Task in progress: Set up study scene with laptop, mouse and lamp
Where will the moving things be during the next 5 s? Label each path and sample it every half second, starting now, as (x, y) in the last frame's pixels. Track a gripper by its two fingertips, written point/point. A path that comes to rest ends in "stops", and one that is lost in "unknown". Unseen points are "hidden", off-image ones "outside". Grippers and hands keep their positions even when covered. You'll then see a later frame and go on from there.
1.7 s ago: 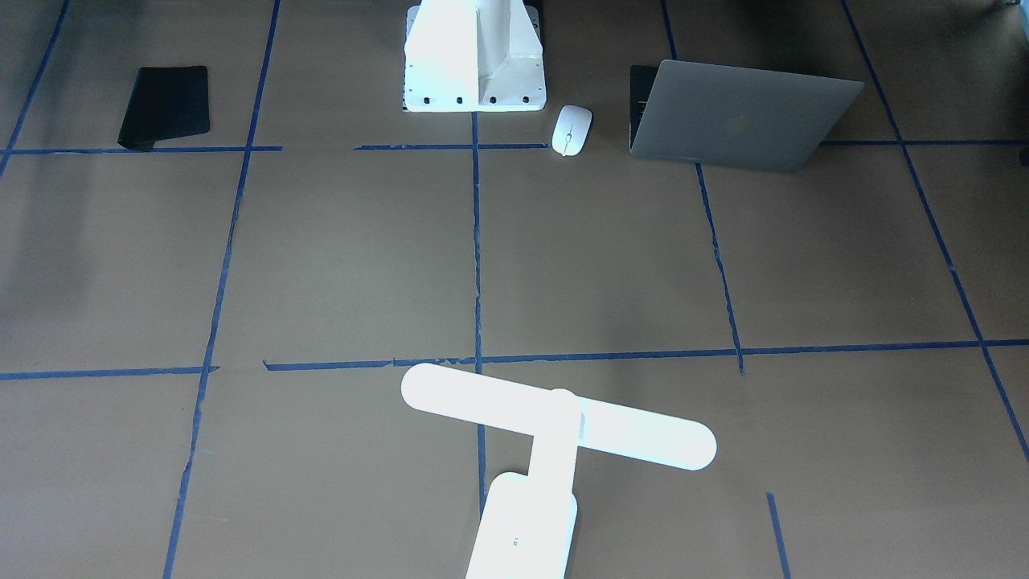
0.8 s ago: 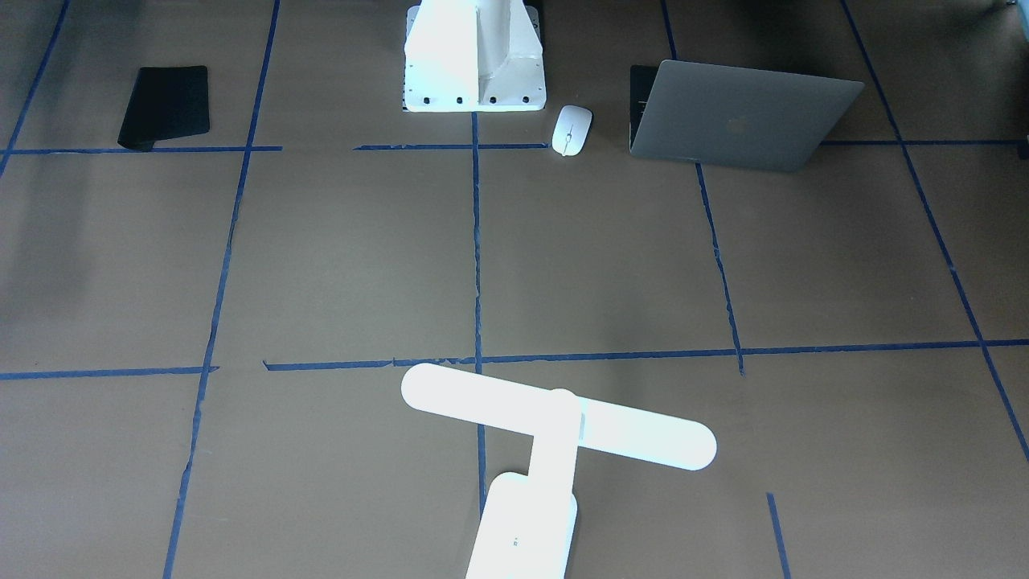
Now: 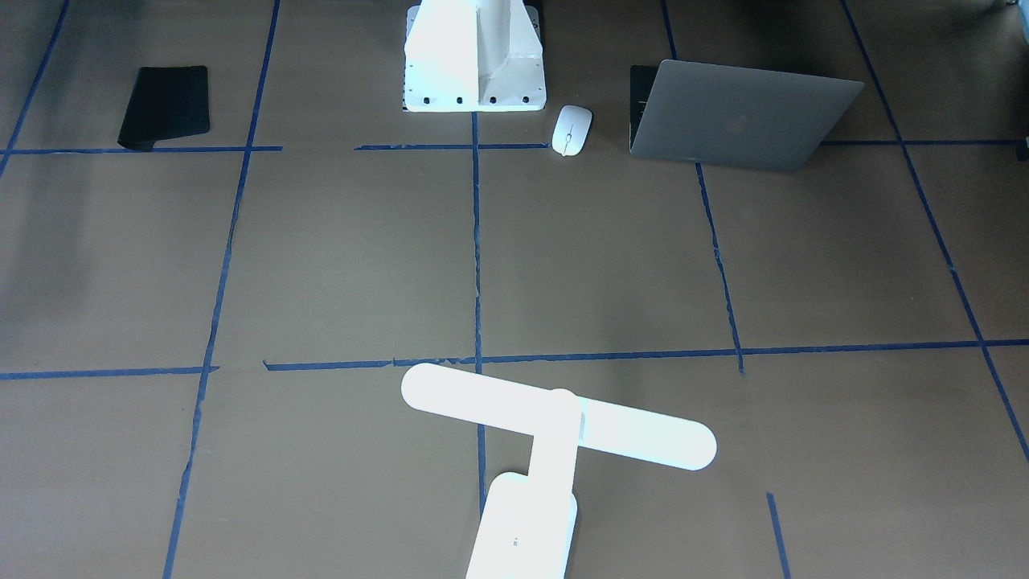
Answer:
robot's left gripper: outside/(1020, 157) outside/(1016, 158) outside/(988, 146) (975, 110)/(928, 112) (890, 66)/(852, 83) (821, 35)/(791, 63) (793, 28)/(772, 63) (779, 44)/(761, 82) (771, 69)/(759, 106) (753, 92)/(751, 102) (758, 100)/(757, 102)

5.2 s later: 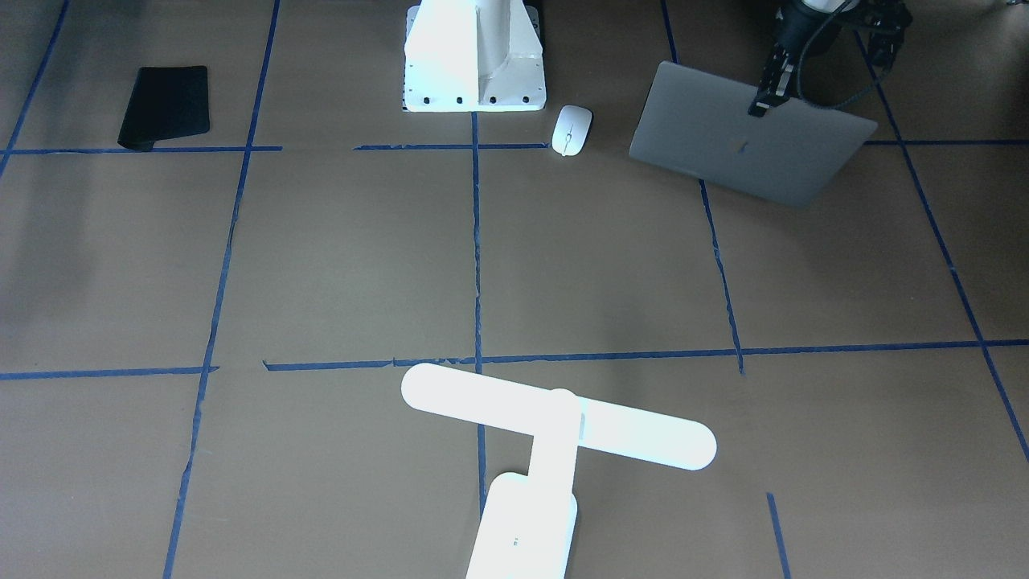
grey laptop: (746, 134) (716, 194) (666, 243) (576, 269) (485, 295) (481, 303) (481, 311) stops
robot's left gripper: (753, 119)/(752, 122) (720, 190)/(720, 193) (633, 248)/(633, 252) (510, 278)/(510, 282) (477, 309)/(477, 312) (479, 321)/(479, 324) (478, 331)/(478, 336) (480, 298)/(476, 360) (516, 240)/(498, 295) (571, 186)/(539, 222) (591, 159)/(550, 184)
robot's right gripper: outside outside outside outside outside outside outside outside outside (50, 145)/outside (103, 149)/(51, 157)

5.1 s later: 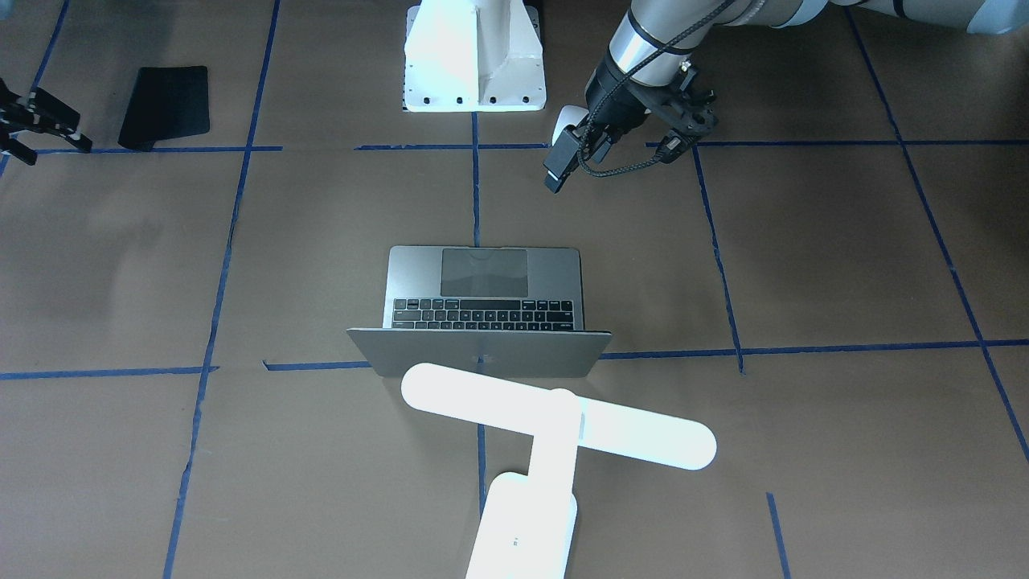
black mouse pad: (166, 105) (166, 105) (166, 105) (166, 105) (186, 120) (207, 136) (228, 152) (265, 210) (297, 261) (324, 303) (336, 322)
robot's left gripper: (592, 159)/(550, 182) (621, 153)/(570, 160) (621, 140)/(570, 143) (619, 137)/(567, 139) (617, 133)/(565, 134) (620, 132)/(569, 133) (614, 130)/(562, 129) (606, 121)/(553, 116) (607, 119)/(555, 114) stops
robot's right gripper: (109, 148)/(58, 156) (136, 125)/(86, 133) (149, 118)/(103, 121) (149, 124)/(105, 125) (143, 127)/(114, 127) (150, 131)/(149, 131) (190, 165)/(189, 165) (228, 229)/(228, 229) (267, 307)/(266, 307) (294, 344)/(294, 344) (307, 350)/(292, 347)

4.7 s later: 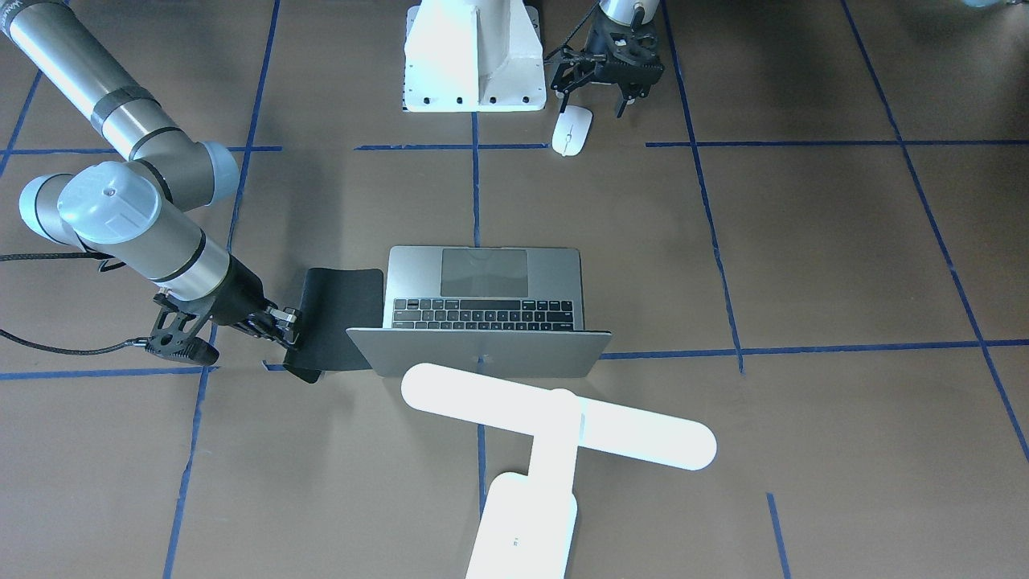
white computer mouse: (571, 130) (571, 130) (571, 130) (571, 130) (571, 130) (571, 130) (571, 130) (558, 133) (535, 142) (482, 171) (432, 202)
robot's left gripper: (613, 117)/(562, 112) (614, 123)/(564, 118) (610, 132)/(563, 118) (594, 141)/(548, 125) (591, 140)/(546, 125) (592, 142)/(548, 127) (589, 142)/(552, 129) (583, 141)/(554, 131) (551, 151)/(521, 140) (494, 187)/(460, 176) (412, 233)/(377, 223)
robot's right gripper: (298, 347)/(296, 346) (309, 351)/(283, 347) (300, 348)/(252, 340) (296, 343)/(247, 336) (293, 342)/(245, 334) (288, 338)/(240, 331) (230, 335)/(185, 325) (195, 331)/(153, 320) (170, 319)/(130, 308) (134, 307)/(95, 298) (114, 305)/(76, 295)

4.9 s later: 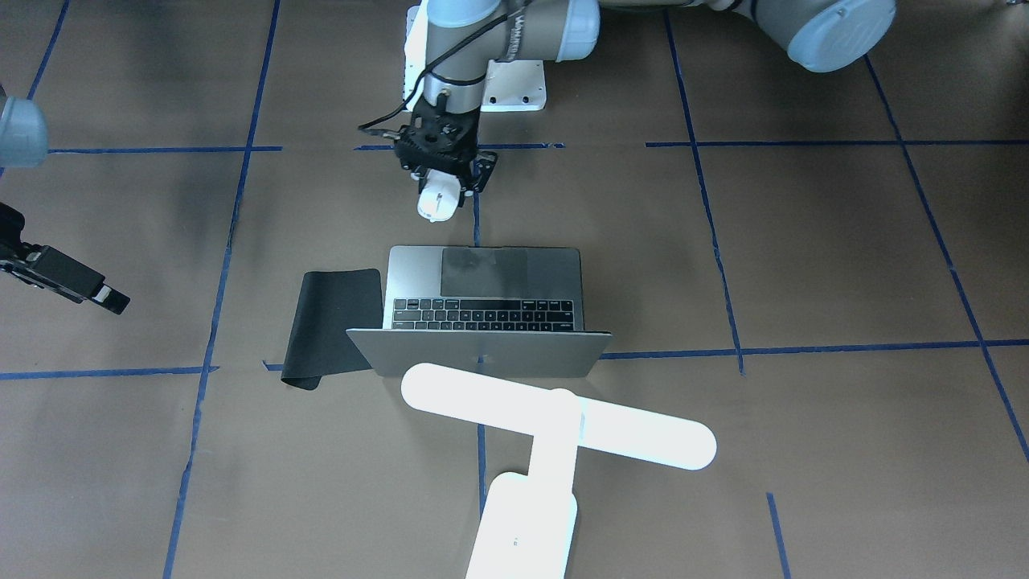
white computer mouse: (441, 193) (402, 232) (363, 270) (325, 309) (324, 321) (325, 328) stops
robot's left gripper: (433, 220)/(398, 210) (363, 273)/(325, 265) (351, 302)/(314, 296) (344, 317)/(306, 313) (342, 329)/(303, 325) (355, 330)/(294, 325) (333, 325)/(268, 320) (326, 300)/(257, 294) (371, 256)/(300, 247) (475, 246)/(409, 230) (641, 260)/(578, 238)
robot's right gripper: (119, 306)/(80, 296) (103, 304)/(65, 294) (105, 303)/(66, 293) (109, 298)/(69, 289) (110, 296)/(70, 288) (110, 294)/(71, 286) (102, 292)/(63, 285) (73, 284)/(32, 278) (4, 266)/outside outside outside

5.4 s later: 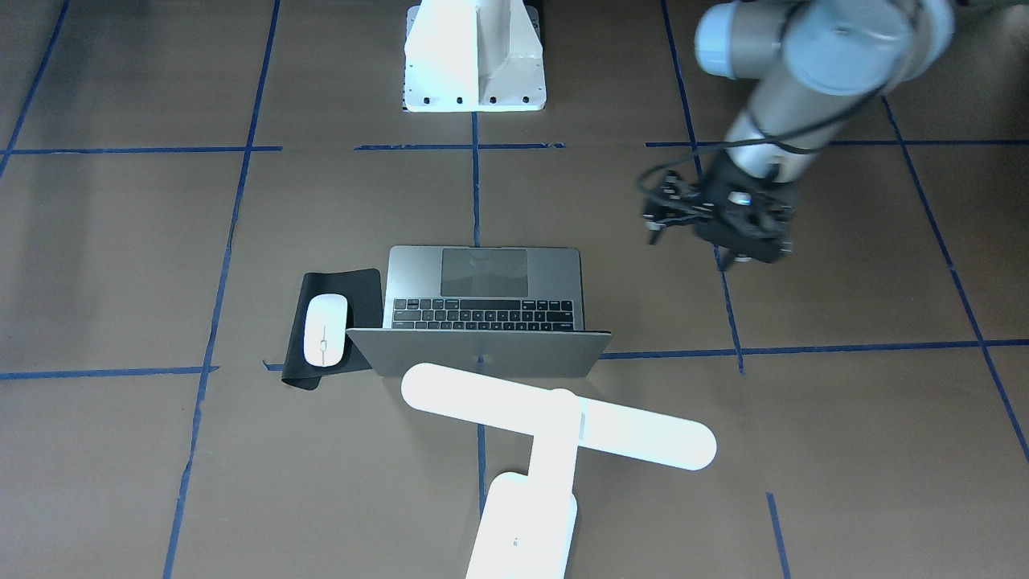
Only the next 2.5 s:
robot's left gripper: (801, 273)/(734, 248) outside/(964, 240) outside outside outside outside

